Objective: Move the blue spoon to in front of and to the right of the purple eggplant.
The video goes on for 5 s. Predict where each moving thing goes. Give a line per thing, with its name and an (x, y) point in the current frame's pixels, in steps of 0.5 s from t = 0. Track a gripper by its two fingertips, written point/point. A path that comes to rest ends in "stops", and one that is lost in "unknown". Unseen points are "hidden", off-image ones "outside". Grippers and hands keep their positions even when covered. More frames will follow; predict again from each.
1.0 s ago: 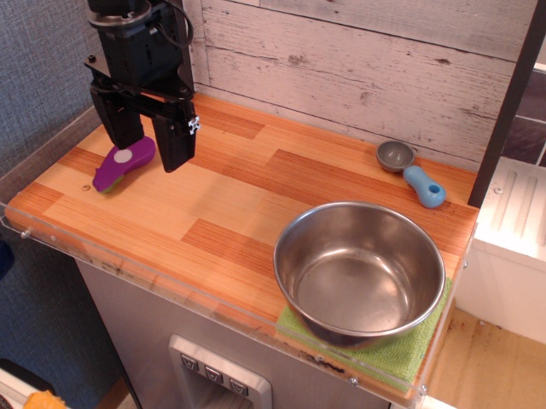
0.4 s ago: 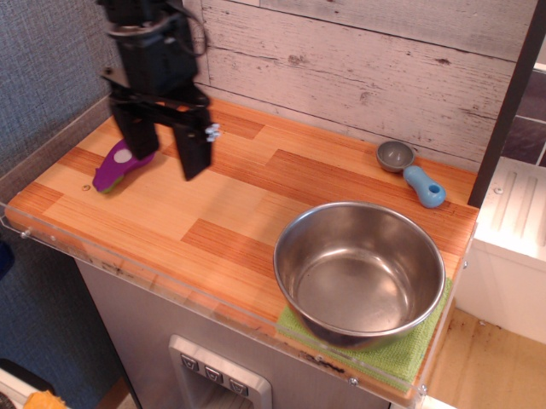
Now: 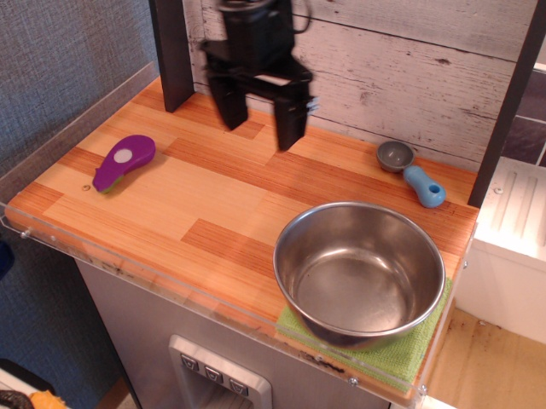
blue-handled spoon with gray scoop: (412, 173) (412, 173) (412, 173) (412, 173) (412, 173) (413, 172) (420, 170) (398, 158) (338, 94) (230, 106) (203, 135)
black robot gripper: (236, 127)/(287, 148) (296, 150)/(353, 166) (355, 172)/(420, 183) (382, 178)/(447, 187) (400, 199)/(466, 210) (401, 209)/(460, 217) (404, 208)/(441, 214) (380, 195)/(415, 204) (315, 133)/(350, 140) (204, 136)/(230, 146) (172, 158)/(191, 171)

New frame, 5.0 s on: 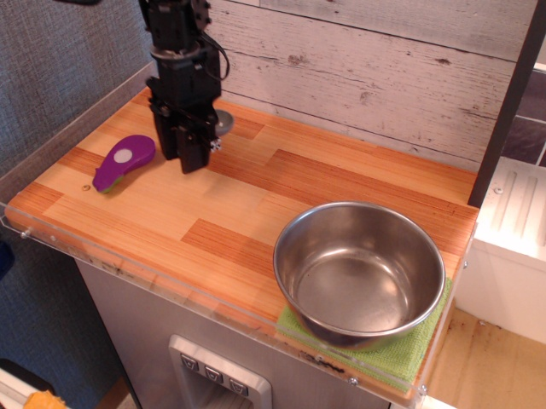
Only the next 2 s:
blue-handled spoon with gray scoop: (203, 135) (217, 134) (223, 133) stops
black robot gripper: (172, 158)/(191, 171) (186, 154)/(202, 167) (189, 151)/(207, 167) (174, 136)/(206, 158) (160, 120)/(206, 148)

